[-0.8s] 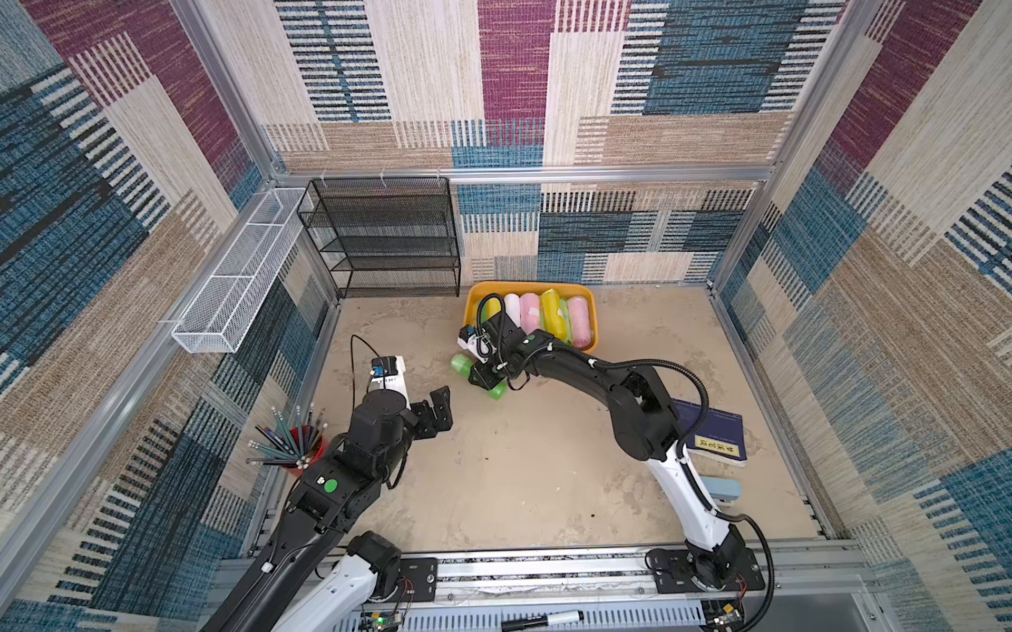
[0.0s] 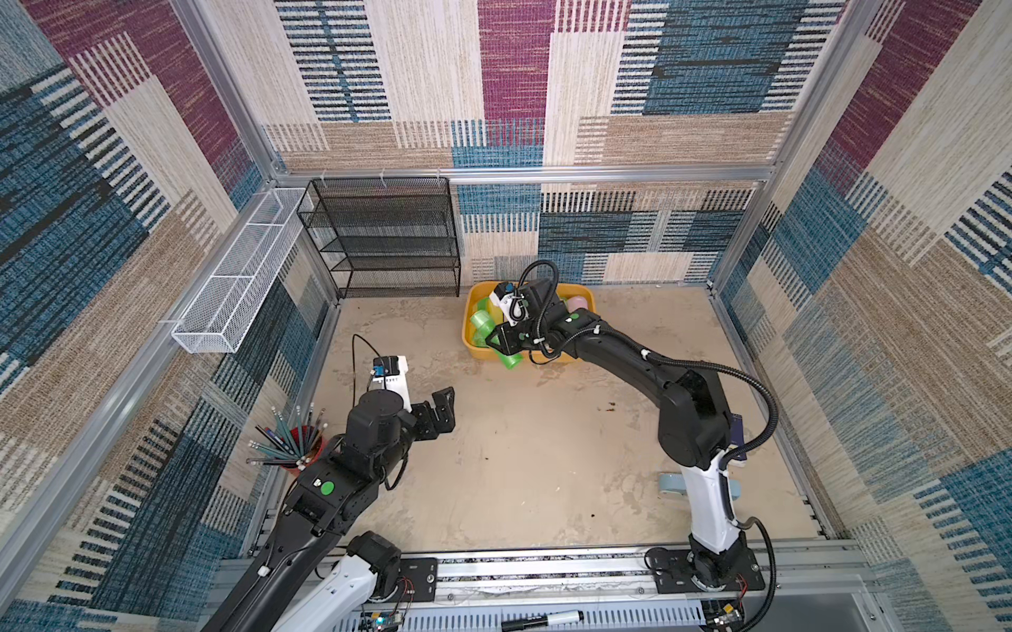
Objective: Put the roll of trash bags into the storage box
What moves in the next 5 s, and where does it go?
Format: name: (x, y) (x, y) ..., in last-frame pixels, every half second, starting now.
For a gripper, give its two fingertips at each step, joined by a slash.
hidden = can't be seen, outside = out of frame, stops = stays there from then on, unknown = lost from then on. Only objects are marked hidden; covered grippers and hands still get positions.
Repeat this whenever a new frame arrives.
green roll of trash bags: (496, 337) (550, 306) (578, 305) (571, 313) stops
robot's left gripper: (408, 396)/(453, 390) (437, 389)/(478, 384) (449, 386)/(489, 381) (449, 383)/(489, 378) (438, 378)/(480, 371) (406, 383)/(450, 372) (355, 408)/(398, 391) (356, 408)/(396, 393) (363, 397)/(403, 388) (371, 384)/(410, 377) (370, 383)/(410, 376)
robot's right gripper: (486, 341)/(495, 337) (548, 302)/(558, 302) (571, 300)/(580, 302) (559, 303)/(577, 309) (567, 291)/(597, 300) (616, 297)/(652, 308) (643, 323)/(682, 336) (652, 337)/(692, 350) (668, 358)/(709, 373) (675, 367)/(716, 384) (683, 362)/(725, 380)

